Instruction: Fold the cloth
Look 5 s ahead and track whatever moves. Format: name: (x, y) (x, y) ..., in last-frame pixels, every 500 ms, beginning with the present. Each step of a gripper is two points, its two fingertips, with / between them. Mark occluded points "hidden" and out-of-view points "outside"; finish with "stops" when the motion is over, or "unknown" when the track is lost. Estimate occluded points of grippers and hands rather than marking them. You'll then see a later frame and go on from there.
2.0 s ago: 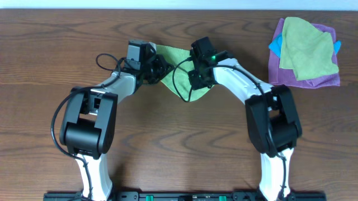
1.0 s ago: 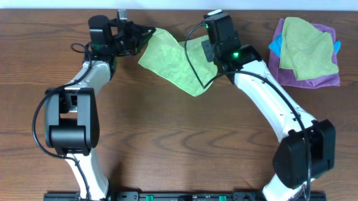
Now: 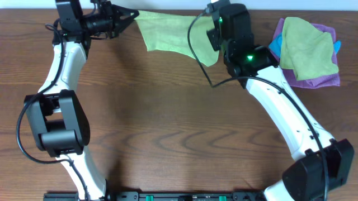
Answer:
green cloth: (181, 34) (174, 31) (214, 43) (196, 31) (194, 62) (193, 75) (194, 76) (197, 75) (196, 74) (194, 73) (191, 76)
robot's left gripper: (139, 14)/(139, 13) (122, 4)/(122, 4) (132, 13)/(132, 13) (131, 14)/(130, 14) (121, 14)/(121, 14) (138, 65)/(139, 65) (174, 93)/(174, 93) (179, 100)/(189, 99) (190, 105)/(201, 105) (180, 92)/(183, 93) (166, 86)/(167, 86)
robot's right gripper: (223, 21)/(223, 21) (220, 7)/(220, 7) (210, 18)/(210, 18) outside (189, 73)/(189, 73) (209, 93)/(210, 93) (205, 79)/(205, 79) (217, 70)/(241, 65) (218, 89)/(236, 87) (216, 93)/(233, 90) (214, 90)/(231, 87)

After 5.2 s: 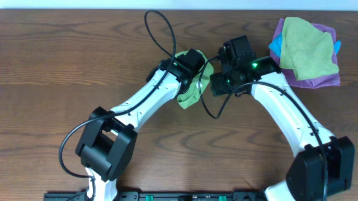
green cloth: (189, 77) (178, 77) (179, 76) (179, 76) (178, 76) stops
robot's left gripper: (155, 81)/(155, 82) (136, 81)/(152, 102) (137, 110)/(162, 114) (132, 107)/(153, 93) (154, 101)/(172, 86) (141, 102)/(159, 90) (137, 115)/(145, 96) (143, 105)/(143, 98) (148, 95)/(148, 89) (151, 95)/(151, 91) (150, 98)/(151, 93)
robot's right gripper: (211, 87)/(228, 84) (207, 90)/(223, 86) (202, 88)/(217, 79) (202, 87)/(217, 78) (204, 92)/(218, 83) stops

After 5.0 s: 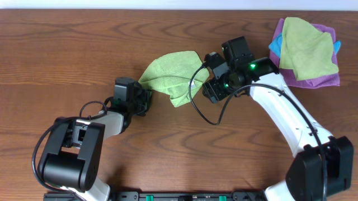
green cloth: (176, 76) (176, 76) (176, 76) (175, 76) (175, 77) (175, 77) (175, 77) (175, 77) (174, 77) (175, 77) (187, 61)
robot's left gripper: (150, 98)/(151, 93) (149, 98)/(150, 94) (149, 98)/(149, 94) (142, 96)/(142, 93) (142, 95)/(142, 94) (134, 102)/(134, 101) (124, 94)/(124, 94) (96, 95)/(96, 93) (97, 96)/(98, 93) stops
robot's right gripper: (204, 93)/(218, 84) (204, 93)/(218, 84) (204, 93)/(218, 84) (205, 92)/(220, 83) (205, 92)/(220, 83) (205, 92)/(220, 83) (185, 102)/(197, 93) (164, 108)/(174, 93) (180, 82)/(196, 70) (185, 79)/(187, 78) (197, 41)/(197, 41)

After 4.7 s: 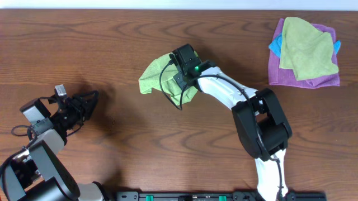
green cloth: (175, 77) (195, 50) (205, 62) (209, 64) (209, 64) (209, 64) (209, 64) (209, 64) (207, 64) stops
robot's left gripper: (97, 98)/(98, 92) (98, 99)/(98, 93) (98, 100)/(98, 93) (136, 102)/(139, 97) (161, 80)/(169, 76) (179, 73)/(188, 71) (191, 78)/(199, 76) (193, 81)/(194, 81) (179, 75)/(179, 75) stops
robot's right gripper: (186, 76)/(186, 76) (221, 28)/(221, 28) (212, 71)/(234, 59) (203, 84)/(225, 77) (230, 70)/(253, 72) (230, 65)/(254, 66) (229, 64)/(254, 65) (229, 65)/(254, 65) (233, 74)/(255, 74) (229, 94)/(246, 90) (238, 88)/(253, 79)

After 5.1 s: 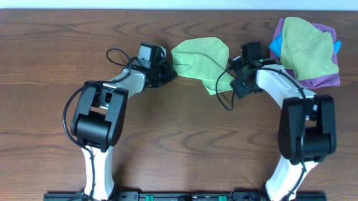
green cloth: (205, 64) (205, 64) (205, 64) (201, 62) (201, 61) (202, 61) (202, 61) (203, 61) (202, 61) (201, 61) (197, 61)
robot's left gripper: (177, 74)/(177, 74) (177, 74)/(177, 74) (177, 75)/(177, 74) (147, 46)/(147, 46) (155, 66)/(156, 65) (172, 74)/(181, 72) (173, 73)/(183, 71) (185, 79)/(195, 78) (180, 81)/(183, 80) (176, 79)/(176, 79) (158, 73)/(159, 73)
robot's right gripper: (238, 91)/(251, 83) (240, 85)/(246, 81) (241, 82)/(241, 82) (233, 61)/(233, 61) (228, 61)/(228, 61) (232, 62)/(232, 62) (232, 62)/(232, 62) (232, 62)/(232, 62) (232, 62)/(232, 62) (232, 62)/(232, 62) (226, 62)/(226, 62)

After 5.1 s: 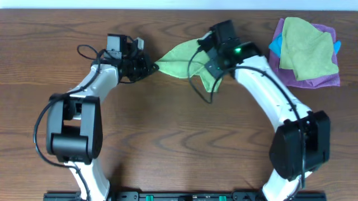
green cloth: (196, 61) (190, 60) (172, 37) (166, 46) (165, 40) (169, 58) (170, 78) (168, 94) (163, 103) (165, 114) (166, 117)
robot's left gripper: (158, 68)/(158, 68) (156, 61)/(156, 61) (141, 28)/(141, 28) (134, 33)/(134, 33) (134, 21)/(134, 20) (140, 56)/(140, 55) (142, 86)/(142, 86) (137, 102)/(137, 101) (135, 126)/(135, 125) (138, 141)/(138, 141) (141, 145)/(141, 145)
robot's right gripper: (219, 63)/(219, 63) (206, 54)/(206, 54) (215, 16)/(215, 16) (212, 27)/(212, 27) (213, 10)/(213, 10) (215, 42)/(215, 42) (206, 74)/(206, 74) (203, 89)/(203, 89) (208, 106)/(208, 106) (195, 140)/(195, 140) (207, 146)/(207, 146)

